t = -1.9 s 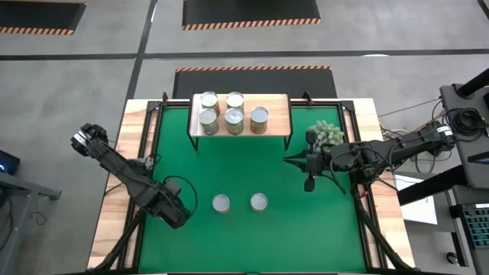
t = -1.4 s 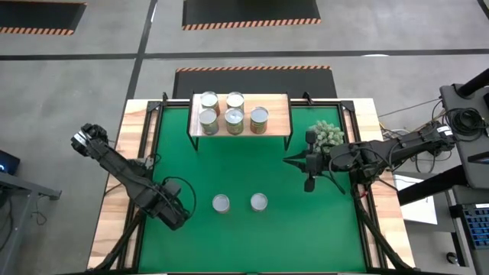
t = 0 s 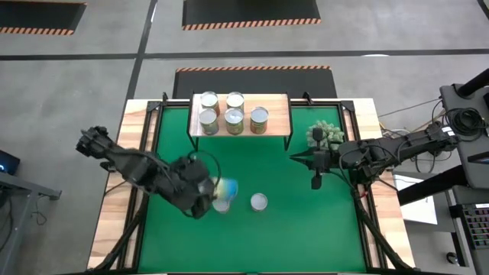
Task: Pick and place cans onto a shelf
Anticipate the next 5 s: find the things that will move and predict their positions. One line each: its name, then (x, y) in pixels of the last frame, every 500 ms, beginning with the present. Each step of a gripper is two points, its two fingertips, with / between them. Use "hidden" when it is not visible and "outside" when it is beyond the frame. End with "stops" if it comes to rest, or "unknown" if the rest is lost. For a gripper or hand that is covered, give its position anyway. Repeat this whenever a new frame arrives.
blue and yellow can: (224, 189) (242, 142) (263, 102) (266, 87) (262, 92) (260, 98) hidden hidden hidden (244, 156) (236, 180)
red and orange can: (259, 121) (259, 121) (259, 121) (259, 121) (259, 121) (259, 126) (260, 152) (260, 177) hidden hidden (217, 168)
silver-topped can: (259, 203) (259, 203) (259, 203) (259, 203) (259, 203) (259, 203) (259, 203) (259, 203) (260, 208) (261, 213) (261, 213)
robot's left gripper: (208, 180)/(216, 197) (225, 132)/(232, 154) (248, 87)/(257, 107) (253, 76)/(261, 92) (250, 89)/(258, 104) (250, 90)/(258, 105) (251, 92)/(260, 106) (251, 92)/(259, 107) (265, 116)/(270, 133) (241, 154)/(245, 173) (227, 174)/(233, 194)

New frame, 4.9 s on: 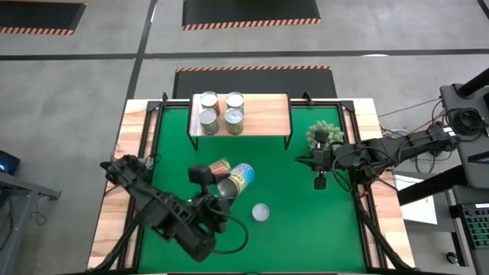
red and orange can: (218, 169) (216, 165) hidden hidden hidden hidden hidden (222, 178) stops
robot's left gripper: (230, 173)/(235, 193) (229, 174)/(235, 194) (240, 173)/(244, 190) (240, 171)/(244, 188) (239, 171)/(243, 189) (239, 167)/(242, 188) (235, 175)/(235, 198) (224, 173)/(228, 195) (227, 173)/(231, 190) (231, 179)/(233, 190) (233, 186)/(234, 192)
robot's right gripper: (295, 160)/(295, 160) (295, 159)/(295, 159) (296, 158)/(296, 158) (296, 159)/(296, 158) (296, 159)/(296, 158) (295, 159)/(295, 158) (283, 172)/(283, 168) (261, 188)/(263, 173) (251, 189)/(255, 173) (246, 190)/(249, 173) (240, 187)/(243, 171)

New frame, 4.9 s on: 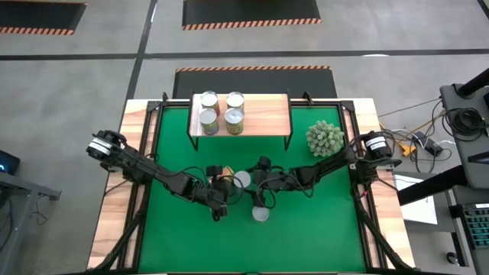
blue and yellow can: (242, 181) (243, 182) (248, 155) (254, 128) (258, 106) stops
robot's left gripper: (233, 185)/(234, 192) (233, 186)/(233, 191) (231, 182)/(231, 187) (227, 168)/(228, 172) (227, 168)/(228, 173) (227, 168)/(228, 173) (223, 156)/(224, 160) (220, 154)/(221, 158) stops
robot's right gripper: (240, 188)/(244, 171) (241, 188)/(243, 174) (258, 172)/(257, 156) (262, 121)/(265, 106) (257, 110)/(257, 96) (257, 109)/(257, 94) (265, 113)/(264, 97) (259, 127)/(259, 124) (258, 114)/(258, 113) (260, 110)/(260, 110) (260, 117)/(260, 117)

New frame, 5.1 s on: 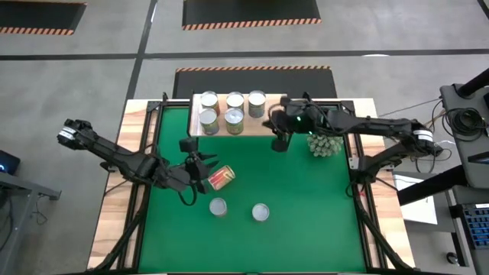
red and orange can: (222, 177) (222, 177) (223, 178) (224, 179) (225, 178) (240, 185) (253, 191) (247, 178) (251, 171) (254, 173) (256, 174)
robot's left gripper: (217, 155)/(218, 159) (216, 180)/(217, 184) (216, 174)/(222, 187) (218, 175)/(225, 189) (218, 175)/(224, 187) (229, 178)/(234, 192) (251, 185)/(252, 203) (239, 171)/(245, 188) (245, 167)/(253, 184) stops
robot's right gripper: (262, 124)/(262, 123) (274, 164)/(274, 163) (274, 163)/(274, 163) (274, 163)/(274, 163) (274, 163)/(274, 163) (276, 170)/(276, 169) (274, 185)/(274, 184) (276, 178)/(276, 178) stops

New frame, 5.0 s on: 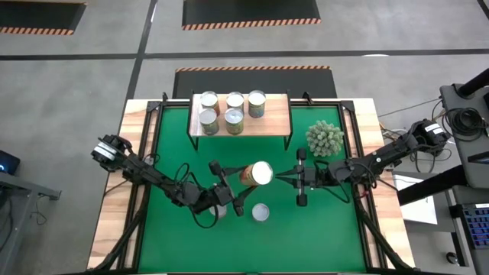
red and orange can: (256, 174) (256, 174) (258, 173) (262, 169) (267, 165) (269, 157) (267, 144) (264, 130) (263, 121) stops
robot's left gripper: (248, 167)/(256, 183) (248, 167)/(256, 183) (248, 166)/(256, 182) (248, 162)/(257, 177) (249, 159)/(260, 177) (238, 165)/(251, 186) (234, 191)/(234, 216) (230, 174)/(234, 196) (227, 162)/(231, 182) (218, 157)/(225, 179) (210, 152)/(219, 173)
robot's right gripper: (275, 176)/(275, 176) (275, 178)/(275, 176) (267, 180)/(269, 162) (258, 177)/(261, 156) (255, 176)/(256, 159) (275, 162)/(276, 144) (275, 149)/(278, 133) (267, 132)/(269, 118) (258, 127)/(261, 113) (258, 126)/(262, 110) (262, 127)/(267, 111)

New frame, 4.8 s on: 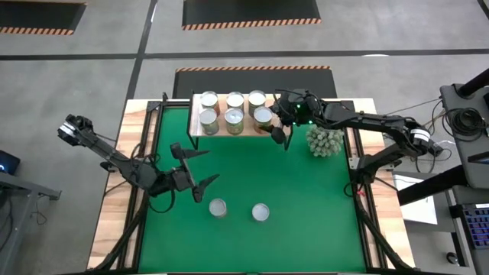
robot's right gripper: (259, 126)/(264, 110) (268, 126)/(272, 112) (275, 126)/(277, 120) (270, 121)/(270, 121) (268, 123)/(268, 123) (274, 143)/(274, 143) (278, 187)/(278, 187) (276, 212)/(275, 207) (267, 223)/(264, 205) (265, 220)/(262, 202) (262, 219)/(260, 200)

